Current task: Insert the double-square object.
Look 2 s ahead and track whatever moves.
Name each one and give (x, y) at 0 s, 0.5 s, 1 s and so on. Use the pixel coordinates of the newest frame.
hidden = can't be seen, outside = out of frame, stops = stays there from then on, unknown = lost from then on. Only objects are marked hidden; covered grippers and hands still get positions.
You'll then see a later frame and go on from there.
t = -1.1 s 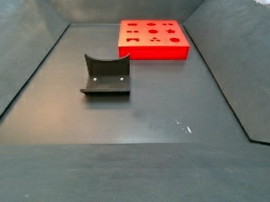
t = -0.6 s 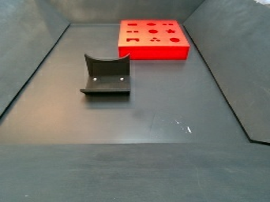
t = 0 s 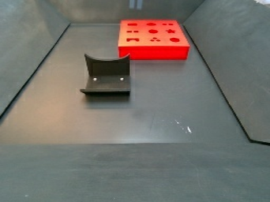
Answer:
blue-gray double-square peg: (135, 4) (134, 10) (134, 13) stops

